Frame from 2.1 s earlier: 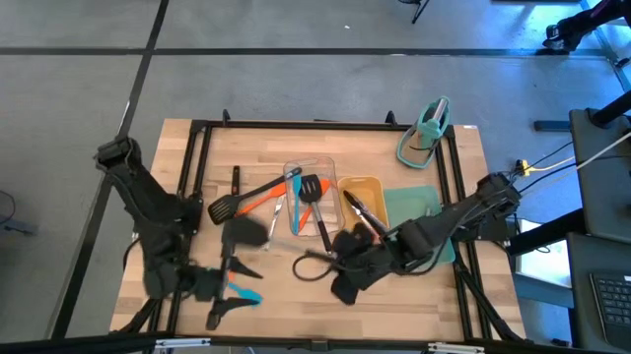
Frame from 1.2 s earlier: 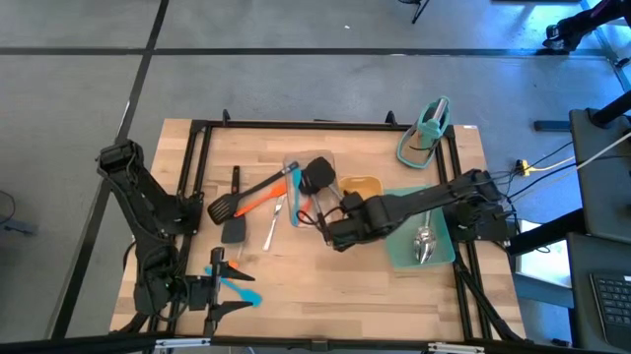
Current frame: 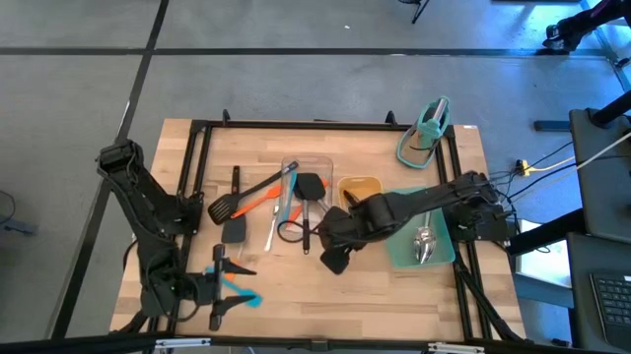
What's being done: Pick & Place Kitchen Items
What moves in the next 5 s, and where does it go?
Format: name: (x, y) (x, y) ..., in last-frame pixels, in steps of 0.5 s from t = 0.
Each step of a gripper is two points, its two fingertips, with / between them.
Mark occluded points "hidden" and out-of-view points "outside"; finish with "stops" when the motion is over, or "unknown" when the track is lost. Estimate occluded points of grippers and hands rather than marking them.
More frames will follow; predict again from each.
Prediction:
all-black slotted spatula: (246, 196) (246, 196) (246, 196) (246, 196) (246, 196) (246, 196) (243, 194) (248, 187) (255, 178) (259, 183) (261, 198)
robot's left gripper: (257, 275)/(257, 296) (257, 261)/(259, 282) (255, 227)/(261, 243) (243, 192)/(250, 205) (246, 185)/(251, 199) (244, 187)/(249, 199) (243, 195)/(249, 202) (252, 188)/(255, 191) (261, 175)/(263, 178) (264, 170)/(267, 174) (269, 189)/(273, 193)
robot's right gripper: (334, 257)/(347, 240) (317, 297)/(319, 267) (344, 297)/(352, 272) (345, 290)/(354, 267) (346, 300)/(353, 276) (346, 300)/(353, 276) (345, 300)/(353, 276) (345, 300)/(353, 276) (338, 302)/(346, 278) (317, 297)/(326, 273) (313, 239)/(334, 222)

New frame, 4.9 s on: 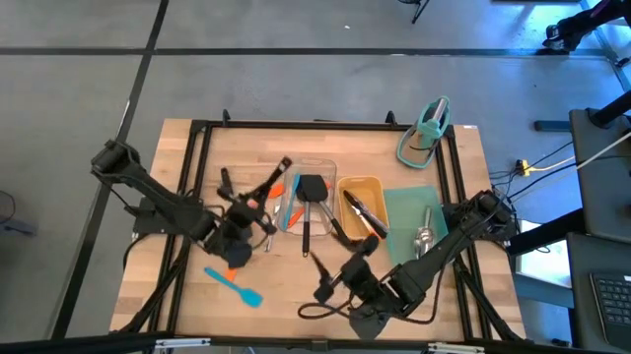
all-black slotted spatula: (259, 195) (268, 209) (271, 212) (277, 213) (283, 213) (290, 220) (296, 204) (295, 198) (294, 196) (295, 200) (296, 204)
robot's left gripper: (266, 183)/(270, 186) (275, 200)/(279, 204) (275, 205)/(279, 209) (275, 206)/(279, 210) (273, 219)/(279, 228) (254, 240)/(263, 261) (255, 245)/(262, 265) stops
robot's right gripper: (310, 251)/(330, 232) (288, 223)/(308, 203) (277, 210)/(297, 190) (285, 198)/(287, 196) (287, 202)/(288, 201) (284, 232)/(284, 230) (283, 212)/(283, 211) (282, 199)/(283, 198) (283, 203)/(284, 201) (287, 211)/(287, 206) (291, 213)/(291, 208)

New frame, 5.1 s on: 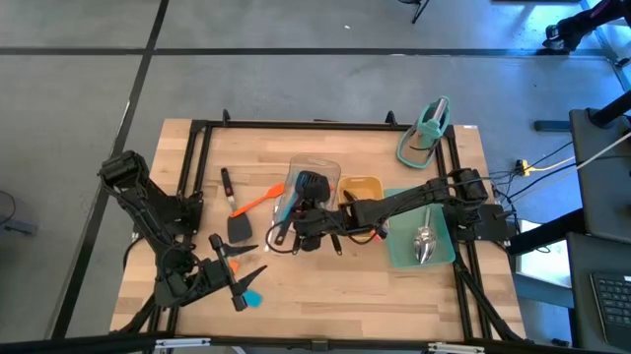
robot's left gripper: (259, 246)/(267, 265) (259, 247)/(267, 265) (258, 248)/(266, 267) (259, 244)/(267, 263) (271, 236)/(280, 254) (287, 234)/(294, 253) (274, 260)/(275, 280) (262, 266)/(263, 284) (254, 251)/(258, 268) (244, 207)/(253, 219) (250, 200)/(257, 210)
robot's right gripper: (291, 215)/(291, 209) (287, 217)/(290, 201) (284, 250)/(284, 230) (292, 301)/(286, 279) (306, 325)/(298, 303) (314, 337)/(309, 315) (327, 341)/(324, 318) (327, 341)/(326, 318) (326, 333)/(325, 311) stops

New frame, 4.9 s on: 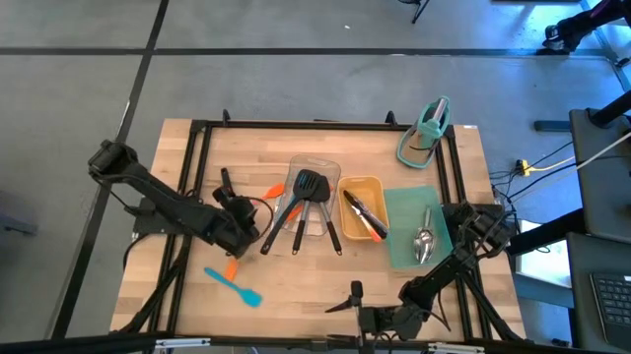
orange silicone spoon: (261, 199) (261, 199) (261, 199) (261, 199) (261, 199) (261, 199) (261, 199) (261, 199) (260, 191) (259, 181) (279, 186)
robot's left gripper: (249, 198)/(257, 209) (249, 197)/(255, 205) (250, 191)/(258, 201) (252, 193)/(259, 203) (252, 193)/(259, 203) (254, 192)/(261, 202) (259, 197)/(264, 204) (263, 200)/(263, 201) (264, 194)/(265, 196) (260, 180)/(261, 181) (283, 182)/(284, 184)

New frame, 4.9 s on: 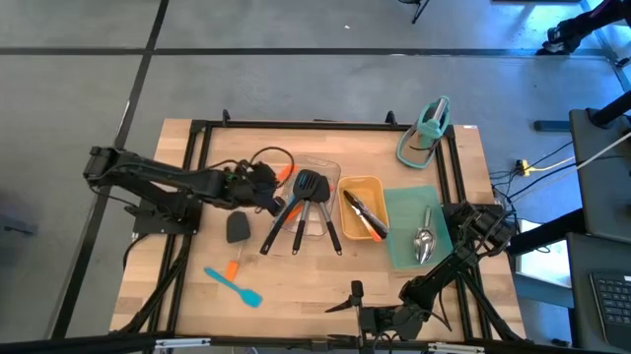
orange silicone spoon: (273, 183) (298, 195) stops
robot's left gripper: (277, 180)/(278, 181) (300, 193)/(301, 194) (303, 191)/(304, 192) (303, 191)/(305, 193) (300, 178)/(306, 186) (298, 204)/(303, 213) (263, 247)/(265, 252) (236, 254)/(237, 256) (236, 237)/(240, 247) stops

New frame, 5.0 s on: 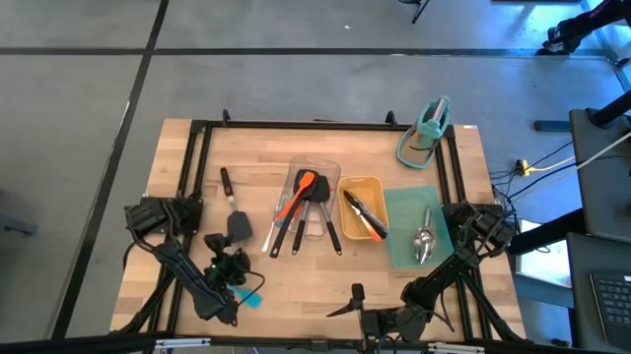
grey turner with black handle: (234, 209) (234, 209) (232, 207) (231, 204) (261, 216) (278, 211) (295, 198) (303, 210) (301, 231) (302, 233) (300, 242)
robot's left gripper: (234, 233)/(241, 247) (236, 225)/(243, 238) (235, 219)/(241, 229) (234, 223)/(234, 224) (255, 232)/(255, 233) (273, 229)/(273, 229) (289, 219)/(289, 219) (280, 244)/(280, 244) (275, 266)/(275, 266) (275, 270)/(275, 270) (273, 279)/(273, 279)
robot's right gripper: (329, 340)/(327, 316) (329, 340)/(327, 316) (329, 340)/(327, 316) (329, 340)/(327, 316) (329, 340)/(326, 316) (329, 339)/(326, 316) (329, 341)/(326, 318) (327, 325)/(325, 303) (313, 251)/(307, 242) (306, 221)/(298, 213) (303, 216)/(299, 213)

